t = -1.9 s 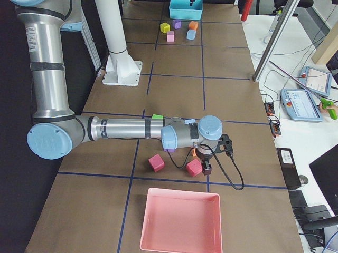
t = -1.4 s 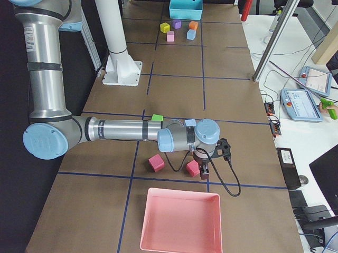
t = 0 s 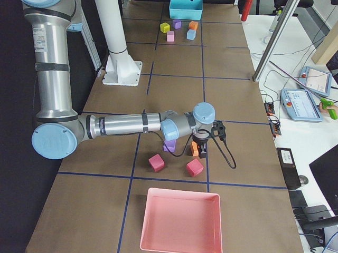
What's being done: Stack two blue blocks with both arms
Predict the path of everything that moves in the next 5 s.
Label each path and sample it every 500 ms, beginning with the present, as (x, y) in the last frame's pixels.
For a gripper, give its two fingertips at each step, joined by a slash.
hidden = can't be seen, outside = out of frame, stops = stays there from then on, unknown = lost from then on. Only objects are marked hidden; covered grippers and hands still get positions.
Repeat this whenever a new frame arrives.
light blue block: hidden hidden (191, 126) (191, 125) (192, 123) (193, 122) (192, 111) (190, 92) (188, 74) stops
robot's right gripper: (197, 140)/(200, 156) (196, 121)/(198, 135) (193, 113)/(195, 126) (190, 116)/(193, 127) (188, 120)/(191, 132) (188, 124)/(190, 131) (192, 100)/(193, 107) (191, 72)/(190, 77) (188, 72)/(186, 77) (184, 73)/(183, 78) (185, 68)/(184, 76)

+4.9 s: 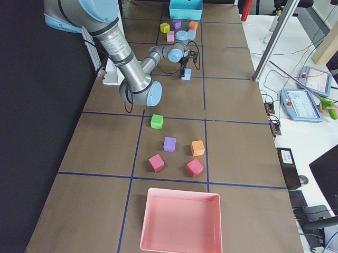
light blue block: (191, 35) (191, 35) (191, 35) (191, 35) (192, 35) (192, 35) (192, 40) (191, 48) (192, 56) hidden hidden
robot's left gripper: outside/(189, 2) (192, 13)/(189, 16) (194, 25)/(191, 30) (193, 29)/(189, 34) (191, 32)/(187, 37) (190, 35)/(187, 39) (194, 36)/(192, 39) (191, 46)/(189, 50) (190, 58)/(188, 62) (187, 64)/(186, 69) (186, 66)/(185, 71)
robot's right gripper: (185, 70)/(183, 76) (190, 62)/(188, 73) (191, 73)/(189, 84) (190, 76)/(189, 87) (190, 78)/(189, 89) (190, 80)/(189, 90) (192, 82)/(191, 92) (197, 93)/(197, 104) (198, 102)/(199, 114) stops

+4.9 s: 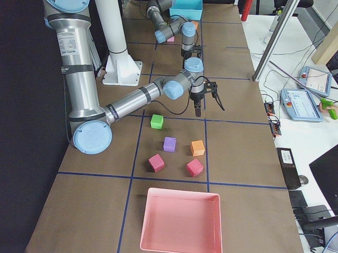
robot's left gripper: (186, 66)/(185, 71) (184, 67)/(183, 72) (184, 68)/(183, 73) (184, 68)/(183, 73) (184, 67)/(183, 73) (186, 64)/(184, 72) (193, 43)/(191, 50) (197, 14)/(194, 19) outside/(193, 2) outside outside
robot's right gripper: (198, 104)/(199, 116) (198, 104)/(199, 117) (198, 105)/(198, 117) (198, 105)/(198, 117) (198, 106)/(198, 118) (198, 106)/(198, 118) (200, 108)/(202, 120) (209, 127)/(213, 142) (206, 147)/(211, 165) (200, 153)/(205, 172) (193, 151)/(197, 170)

